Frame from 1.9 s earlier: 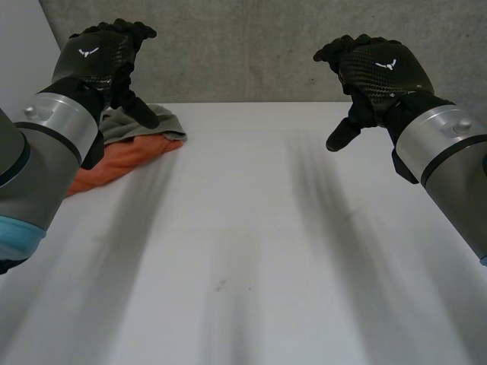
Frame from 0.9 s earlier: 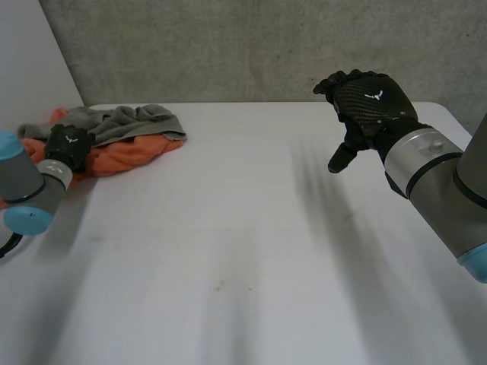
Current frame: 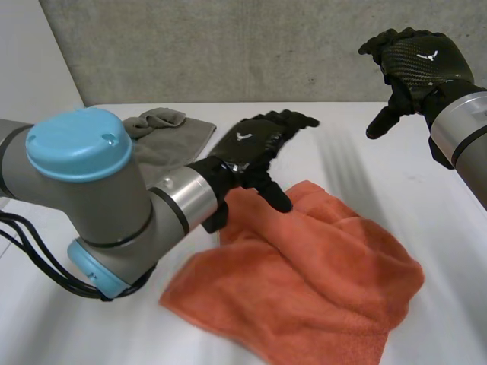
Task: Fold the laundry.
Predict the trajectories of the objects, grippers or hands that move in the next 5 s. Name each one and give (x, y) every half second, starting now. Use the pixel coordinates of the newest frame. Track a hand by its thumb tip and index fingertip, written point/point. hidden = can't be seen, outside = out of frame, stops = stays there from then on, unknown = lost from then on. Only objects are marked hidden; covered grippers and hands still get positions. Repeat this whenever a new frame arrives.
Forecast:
orange towel: (298, 277) (298, 277) (298, 262) (297, 247) (297, 232) (297, 232) (297, 232) (297, 232) (297, 231) (294, 218) (295, 215)
left robot hand: (288, 208)/(317, 123) (212, 240)/(241, 172) (211, 213)/(237, 139) (209, 187)/(234, 105) (207, 160)/(230, 72) (196, 214)/(227, 150) (199, 221)/(231, 157) (201, 234)/(234, 171) (201, 237)/(235, 173) (198, 245)/(232, 182) (207, 221)/(229, 180)
right robot hand: (371, 135)/(360, 52) (370, 227)/(330, 165) (365, 229)/(329, 168) (360, 230)/(329, 172) (355, 231)/(329, 175) (305, 329)/(279, 263) (310, 319)/(290, 283) (321, 346)/(288, 280) (314, 323)/(291, 280) (312, 253)/(292, 219) (316, 226)/(299, 195)

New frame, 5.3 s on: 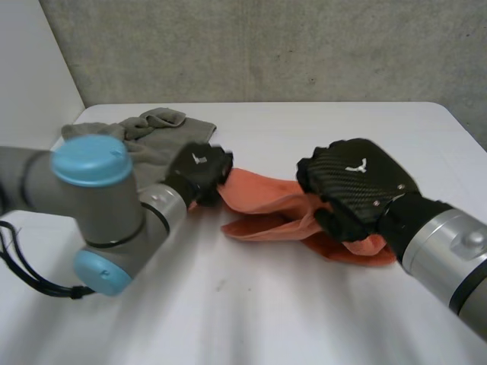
orange towel: (297, 216) (237, 161) (227, 188) (217, 216) (211, 217) (230, 223) (248, 222) (257, 205) (265, 187) (265, 178) (263, 171)
left robot hand: (215, 201)/(227, 176) (162, 80)/(164, 58) (155, 118)/(158, 98) (148, 157)/(152, 138) (142, 165)/(146, 147) (154, 175)/(160, 156) (164, 187)/(172, 164) (165, 190)/(175, 164) (167, 193)/(178, 164) (161, 175)/(170, 148) (153, 152)/(160, 127)
right robot hand: (320, 217)/(304, 189) (317, 103)/(304, 68) (281, 185)/(266, 146) (245, 266)/(227, 224) (261, 241)/(246, 208) (347, 189)/(329, 165) (387, 191)/(367, 161) (379, 209)/(364, 165) (371, 228)/(361, 169) (388, 202)/(379, 154) (410, 165)/(402, 135)

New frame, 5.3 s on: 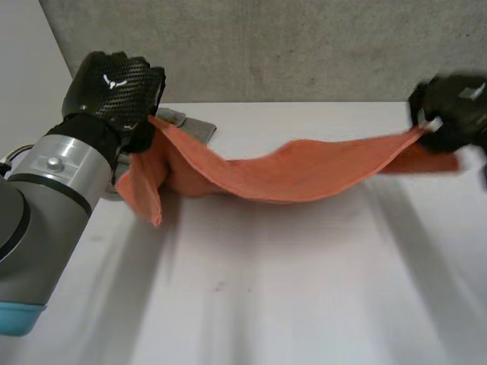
orange towel: (263, 167) (263, 151) (263, 135) (257, 163) (259, 179) (259, 179) (259, 178) (259, 176) (266, 189) (289, 236) (275, 210)
left robot hand: (148, 138)/(154, 114) (155, 144)/(161, 119) (163, 150)/(168, 124) (167, 196)/(178, 169) (143, 225)/(161, 169) (172, 240)/(187, 192) (174, 230)/(182, 196) (157, 229)/(165, 201) (117, 255)/(135, 227) (140, 233)/(157, 211) (174, 173)/(184, 148)
right robot hand: (423, 142)/(415, 123) (406, 145)/(395, 123) (389, 147)/(375, 123) (376, 192)/(352, 161) (409, 219)/(390, 190) (409, 221)/(389, 192) (409, 224)/(389, 194) (411, 222)/(391, 191) (432, 225)/(408, 198) (452, 240)/(416, 211) (398, 172)/(384, 146)

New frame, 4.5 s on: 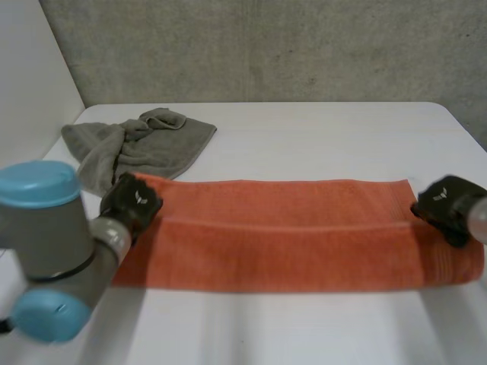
orange towel: (289, 236) (275, 210) (275, 211) (275, 211) (314, 221) (272, 222) (253, 223) (254, 225) (255, 230) (257, 236) (257, 238)
left robot hand: (140, 233)/(157, 211) (174, 173)/(184, 148) (171, 190)/(182, 144) (168, 207)/(179, 141) (166, 209)/(177, 137) (148, 189)/(150, 115) (156, 193)/(161, 119) (181, 207)/(190, 132) (202, 222)/(214, 149) (223, 237)/(238, 167) (234, 236)/(259, 163)
right robot hand: (452, 240)/(416, 211) (398, 172)/(384, 146) (419, 198)/(406, 174) (440, 224)/(428, 203) (478, 205)/(470, 172) (240, 235)/(216, 211) (247, 257)/(216, 225) (326, 257)/(309, 221) (313, 247)/(295, 200) (299, 237)/(282, 178) (298, 248)/(282, 184)

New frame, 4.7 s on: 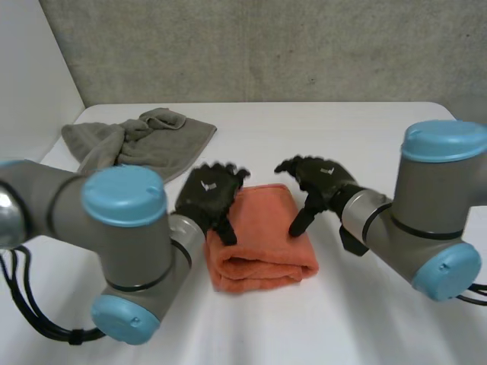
orange towel: (257, 238) (256, 239) (256, 239) (245, 238) (233, 236) (249, 223) (357, 164) (416, 158) (455, 157) stops
left robot hand: (231, 243)/(248, 173) (235, 232)/(266, 156) (240, 221)/(285, 138) (241, 224)/(288, 142) (242, 230)/(287, 150) (242, 232)/(287, 153) (241, 235)/(286, 157) (241, 237)/(285, 160) (228, 216)/(266, 139) (159, 138)/(173, 66) (102, 183)/(117, 143)
right robot hand: (294, 233)/(276, 170) (301, 259)/(286, 193) (309, 285)/(296, 217) (294, 284)/(282, 221) (275, 273)/(264, 219) (286, 238)/(279, 203) (398, 160)/(393, 136) outside outside (404, 141)/(380, 84) (329, 267)/(289, 208)

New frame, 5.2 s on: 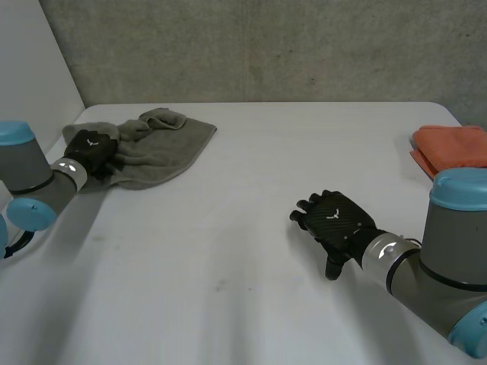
grey towel: (137, 148) (198, 163) (265, 231) (265, 231) (266, 232) (222, 217) (216, 215) (210, 213) (206, 214) (214, 209) (231, 201)
left robot hand: (105, 175)/(116, 152) (255, 163)/(260, 135) (192, 176)/(208, 104) (185, 223)/(200, 185) (183, 175)/(193, 151) (158, 118)/(164, 93) (154, 116)/(160, 93) (151, 114)/(156, 93) (149, 116)/(156, 95) (153, 122)/(160, 102) (160, 130)/(167, 111)
right robot hand: (332, 277)/(291, 217) (371, 224)/(343, 160) (368, 236)/(337, 173) (335, 284)/(310, 220) (350, 224)/(335, 196) (342, 255)/(306, 195) (286, 271)/(251, 216) (230, 287)/(196, 238) (197, 286)/(167, 247) (228, 254)/(202, 223) (296, 204)/(274, 179)

